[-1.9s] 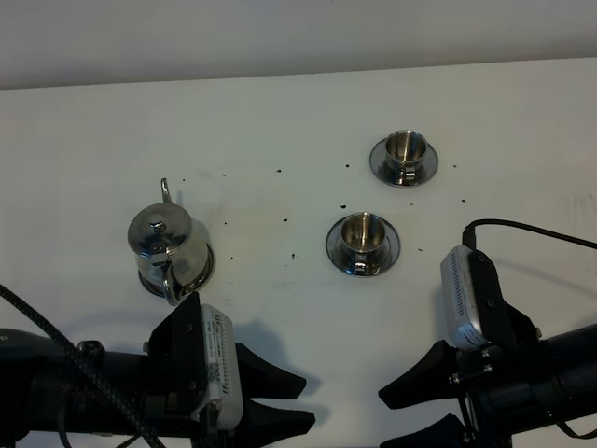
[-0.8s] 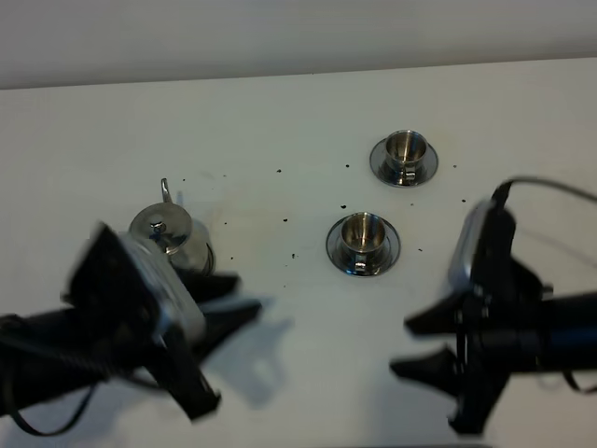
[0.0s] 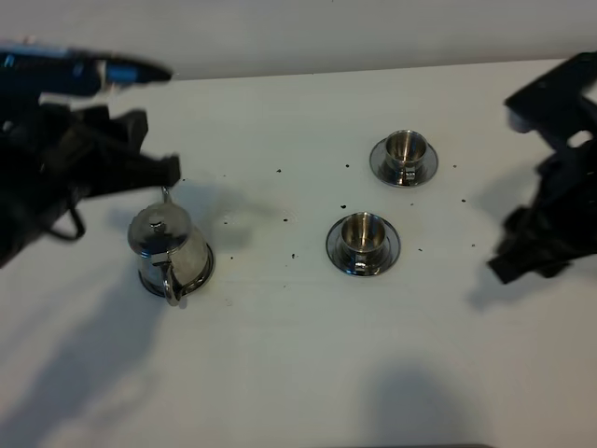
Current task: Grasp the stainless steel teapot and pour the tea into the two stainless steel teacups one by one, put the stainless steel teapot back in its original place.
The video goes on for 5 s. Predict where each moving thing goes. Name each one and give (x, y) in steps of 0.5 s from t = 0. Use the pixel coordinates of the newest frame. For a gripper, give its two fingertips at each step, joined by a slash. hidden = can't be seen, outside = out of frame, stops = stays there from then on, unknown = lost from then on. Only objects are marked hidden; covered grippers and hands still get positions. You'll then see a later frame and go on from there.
left gripper: (145, 113)/(106, 108) (239, 75)/(214, 59) (281, 72)/(256, 52) (294, 84)/(269, 65) (301, 98)/(277, 81) (308, 112)/(285, 98) (246, 108)/(218, 98) (165, 100)/(134, 94) (221, 122)/(195, 114) (305, 179)/(291, 167) (217, 227)/(192, 217)

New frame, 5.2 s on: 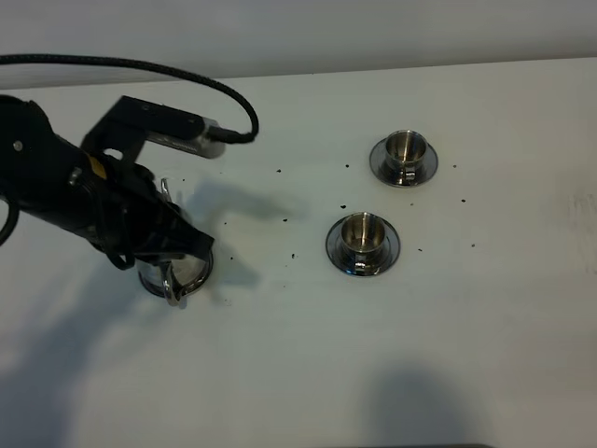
stainless steel teapot: (170, 245) (170, 245) (170, 245) (170, 245) (171, 245) (173, 243) (173, 240) (175, 238) (177, 233) (177, 219) (192, 188)
left gripper: (179, 245)/(149, 235) (163, 268)/(110, 271) (174, 276)/(123, 282) (181, 275)/(132, 280) (187, 274)/(142, 280) (189, 276)/(151, 281) (182, 278)/(160, 279) (177, 279)/(164, 279) (175, 276)/(163, 275) (170, 265)/(158, 262) (176, 232)/(166, 226)

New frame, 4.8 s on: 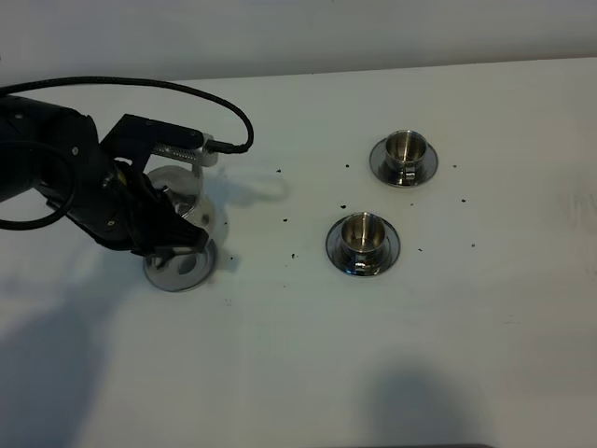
stainless steel teapot: (179, 205) (211, 163) (242, 153) (266, 170) (271, 158) (283, 155) (302, 162) (305, 165) (314, 161) (319, 160) (322, 158)
left gripper: (168, 255)/(156, 250) (189, 197)/(181, 189) (209, 172)/(205, 161) (224, 173)/(225, 161) (232, 151)/(235, 140) (247, 143)/(252, 132) (270, 143)/(276, 133) (275, 142)/(283, 133) (285, 138)/(293, 129) (292, 134)/(300, 126) (296, 131)/(303, 122)

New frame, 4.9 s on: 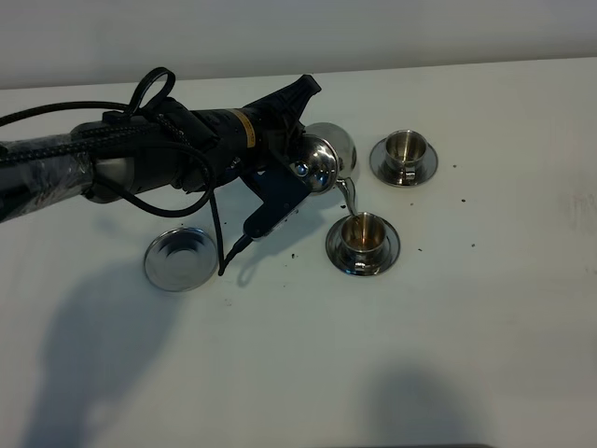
stainless steel teapot: (321, 159) (328, 152) (333, 151) (337, 148) (340, 145) (340, 144) (338, 145) (335, 145) (318, 125) (300, 105) (321, 98)
left gripper: (295, 132)/(302, 123) (302, 125)/(309, 117) (307, 124)/(315, 116) (312, 120)/(320, 112) (315, 117)/(323, 109) (316, 116)/(324, 108) (315, 117)/(322, 110) (310, 119)/(317, 111) (287, 115)/(290, 106) (265, 111)/(264, 100) (284, 102)/(284, 91)

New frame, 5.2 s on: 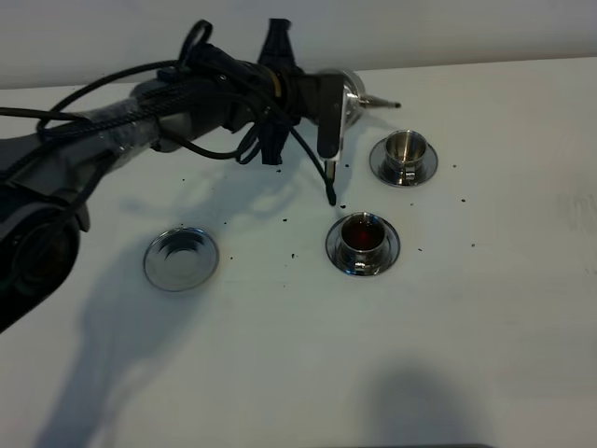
stainless steel teapot: (332, 98) (352, 90) (360, 99) (346, 100) (350, 94) (353, 96) (355, 93) (357, 94) (360, 89) (362, 85) (366, 83)
left gripper: (296, 99)/(297, 88) (316, 83)/(320, 72) (326, 86)/(331, 77) (315, 82)/(321, 73) (320, 75)/(326, 67) (324, 76)/(331, 67) (326, 73)/(332, 65) (328, 73)/(334, 65) (331, 68)/(338, 60) (335, 63)/(341, 55) (340, 59)/(347, 52)

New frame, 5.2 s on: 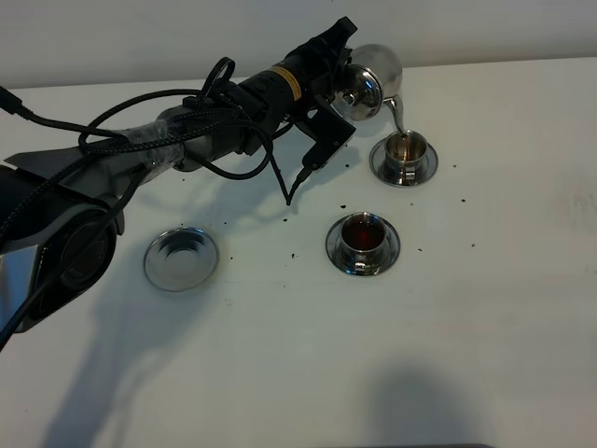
stainless steel teapot: (368, 82) (369, 81) (370, 79) (370, 79) (367, 76) (368, 74) (370, 72) (373, 71) (376, 72) stops
left gripper: (343, 58)/(350, 50) (345, 56)/(352, 48) (347, 53)/(354, 46) (347, 52)/(354, 45) (346, 50)/(352, 43) (346, 48)/(353, 40) (349, 46)/(355, 38) (351, 45)/(358, 38) (354, 46)/(361, 39) (357, 47)/(363, 39) (359, 48)/(366, 40)

